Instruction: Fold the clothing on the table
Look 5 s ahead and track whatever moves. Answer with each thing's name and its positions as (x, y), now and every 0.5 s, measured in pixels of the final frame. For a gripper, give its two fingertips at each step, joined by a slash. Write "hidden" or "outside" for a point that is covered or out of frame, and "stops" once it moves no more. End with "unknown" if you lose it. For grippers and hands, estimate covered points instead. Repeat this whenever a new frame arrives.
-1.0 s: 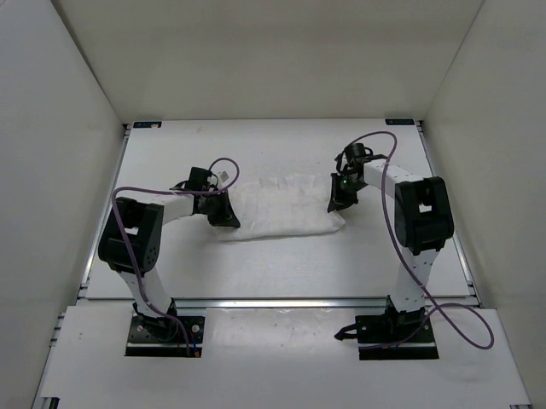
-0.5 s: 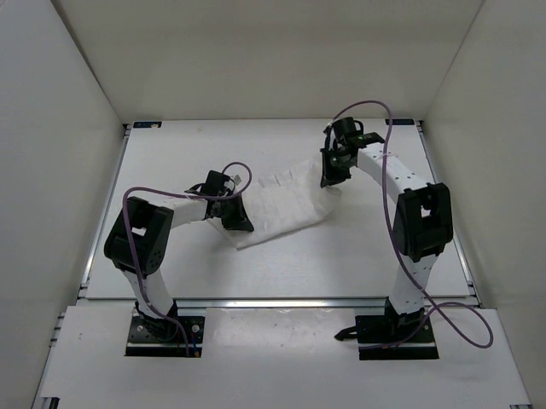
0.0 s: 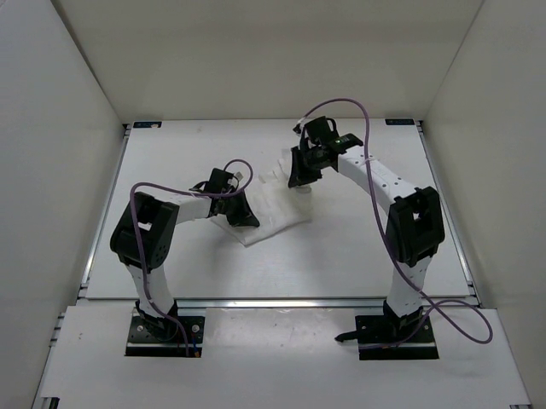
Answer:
white cloth garment: (269, 201) (265, 201) (260, 202) (258, 203) stops
robot's left gripper: (258, 224)/(258, 224) (257, 219)/(257, 219) (239, 200)/(239, 200) (223, 226)/(223, 226) (225, 225)/(225, 225) (235, 219)/(235, 219) (233, 218)/(233, 218) (225, 218)/(225, 218) (240, 190)/(245, 185) (242, 191)/(246, 186) (259, 184)/(259, 184)
robot's right gripper: (289, 187)/(289, 187) (258, 198)/(258, 198) (267, 195)/(267, 195) (263, 199)/(263, 199) (258, 201)/(258, 201) (245, 207)/(245, 207) (236, 209)/(253, 206) (266, 172)/(266, 172) (262, 204)/(262, 204) (255, 198)/(255, 198) (278, 199)/(278, 199)

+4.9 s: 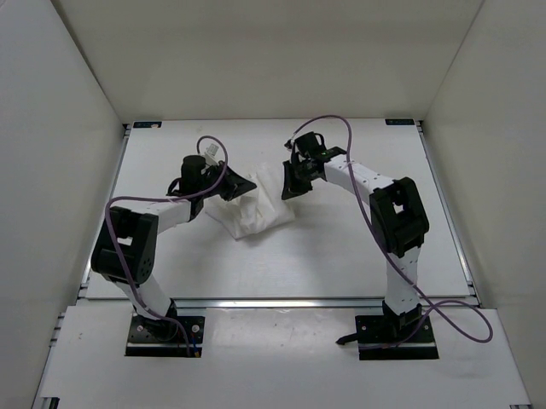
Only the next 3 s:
robot's left gripper: (256, 185)/(256, 185) (255, 197)/(255, 197) (233, 205)/(233, 205) (217, 202)/(217, 202) (257, 197)/(257, 197) (238, 228)/(238, 228) (235, 196)/(243, 193)
robot's right gripper: (282, 199)/(282, 199) (273, 203)/(273, 203) (274, 204)/(274, 204) (274, 206)/(274, 206) (273, 206)/(273, 206) (277, 204)/(277, 204) (266, 162)/(279, 161)

